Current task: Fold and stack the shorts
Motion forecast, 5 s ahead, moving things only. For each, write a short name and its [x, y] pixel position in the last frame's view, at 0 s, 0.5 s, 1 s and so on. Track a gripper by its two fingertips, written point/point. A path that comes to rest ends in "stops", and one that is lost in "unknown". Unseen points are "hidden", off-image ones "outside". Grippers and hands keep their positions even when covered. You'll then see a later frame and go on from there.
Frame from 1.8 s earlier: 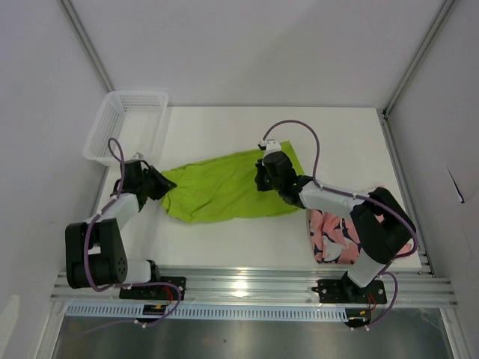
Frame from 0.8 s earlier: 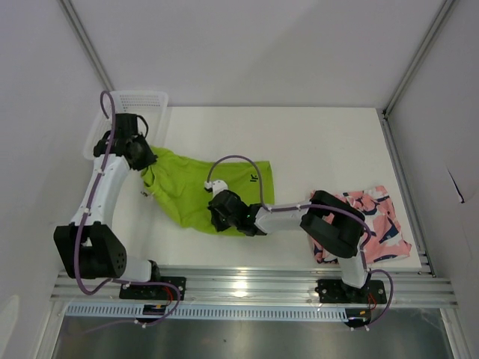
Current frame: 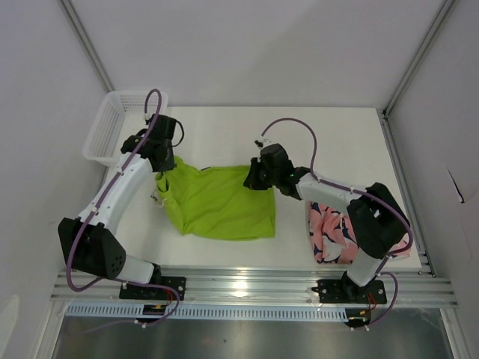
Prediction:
lime green shorts: [217, 200] [224, 200] [230, 201] [234, 200] [236, 200] [241, 200] stops
robot's left gripper: [161, 168]/[165, 167] [176, 163]/[180, 163] [201, 173]/[205, 174] [233, 178]/[236, 179] [242, 181]/[246, 182] [243, 184]/[247, 185] [249, 184]/[254, 185] [256, 177]/[281, 180] [242, 161]/[267, 160] [252, 168]/[266, 168] [257, 171]/[260, 171]
robot's right gripper: [244, 184]/[244, 184] [259, 196]/[259, 196] [259, 194]/[259, 194] [257, 192]/[257, 192] [258, 192]/[258, 192] [271, 188]/[271, 188] [286, 187]/[286, 187] [290, 188]/[294, 190] [279, 183]/[287, 187] [269, 183]/[277, 186] [263, 182]/[270, 184]

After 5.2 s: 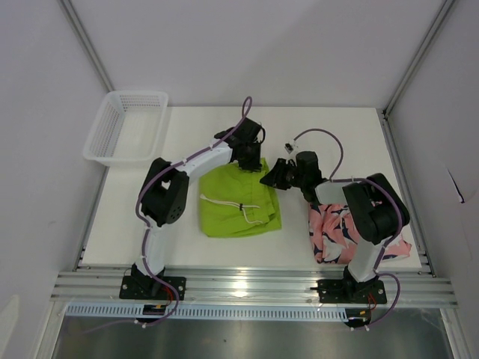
lime green shorts: [239, 198] [233, 190] [228, 183] [228, 183] [228, 183] [228, 183] [233, 176] [240, 167] [240, 167] [240, 170] [240, 175]
robot's left gripper: [258, 171]/[260, 171] [239, 163]/[253, 162] [215, 161]/[231, 158] [199, 161]/[216, 157] [189, 153]/[206, 148] [189, 158]/[206, 153] [188, 161]/[205, 155] [195, 159]/[214, 153] [207, 142]/[226, 138] [211, 154]/[229, 150] [217, 158]/[223, 157]
robot's right gripper: [261, 180]/[263, 181] [256, 172]/[256, 172] [245, 163]/[260, 164] [247, 176]/[267, 185] [237, 200]/[253, 216] [229, 199]/[240, 214] [260, 198]/[260, 198] [265, 175]/[284, 179] [267, 172]/[282, 179] [265, 173]/[280, 179] [267, 173]/[275, 177]

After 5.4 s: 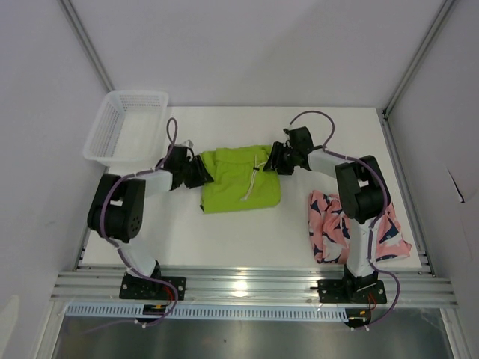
lime green shorts: [239, 179] [239, 181] [239, 181] [238, 182] [238, 182] [238, 182] [237, 182] [258, 187] [289, 181] [316, 195] [343, 214]
robot's left gripper: [206, 182]/[213, 180] [198, 181]/[216, 172] [204, 180]/[222, 175] [209, 179]/[210, 179] [201, 180]/[220, 174] [201, 179]/[217, 174] [212, 178]/[212, 178] [225, 182]/[225, 182] [257, 180]/[257, 180] [285, 189]/[285, 189] [315, 215]/[315, 215]
robot's right gripper: [264, 170]/[273, 173] [261, 171]/[271, 173] [261, 172]/[269, 174] [260, 173]/[272, 175] [261, 174]/[273, 176] [262, 175]/[271, 176] [263, 179]/[264, 179] [279, 176]/[279, 176] [320, 168]/[320, 168] [355, 178]/[355, 178] [388, 205]/[388, 205]

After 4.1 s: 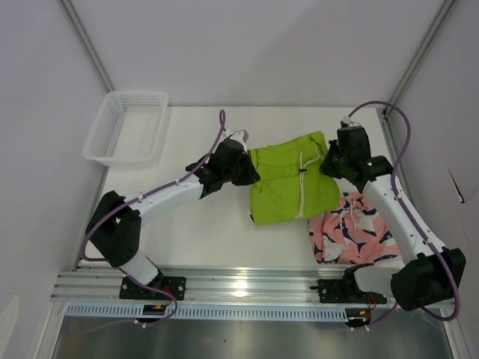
lime green shorts: [293, 179] [320, 198] [347, 216] [352, 223] [350, 227] stops
robot's left gripper: [259, 178]/[259, 178] [292, 192]/[292, 192] [317, 216]/[317, 216] [326, 218]/[326, 218] [319, 218]/[323, 218] [300, 223]/[321, 225] [299, 213]/[321, 215] [301, 213]/[322, 214] [297, 215]/[318, 215] [309, 213]/[321, 213] [308, 204]/[325, 206]
robot's right gripper: [324, 168]/[324, 168] [363, 181]/[363, 181] [391, 206]/[391, 206] [402, 214]/[402, 214] [399, 207]/[408, 213] [395, 195]/[416, 209] [369, 184]/[391, 198] [360, 185]/[381, 198] [359, 183]/[380, 196] [359, 183]/[380, 195] [354, 186]/[375, 198]

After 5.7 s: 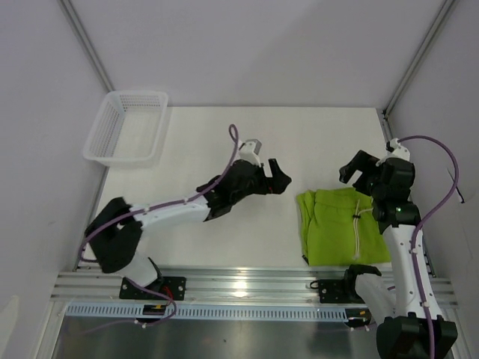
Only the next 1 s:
robot's left gripper: [267, 178]/[289, 179] [193, 189]/[217, 186] [174, 208]/[198, 205]
robot's right gripper: [342, 169]/[365, 179] [292, 175]/[316, 172] [285, 196]/[310, 191]

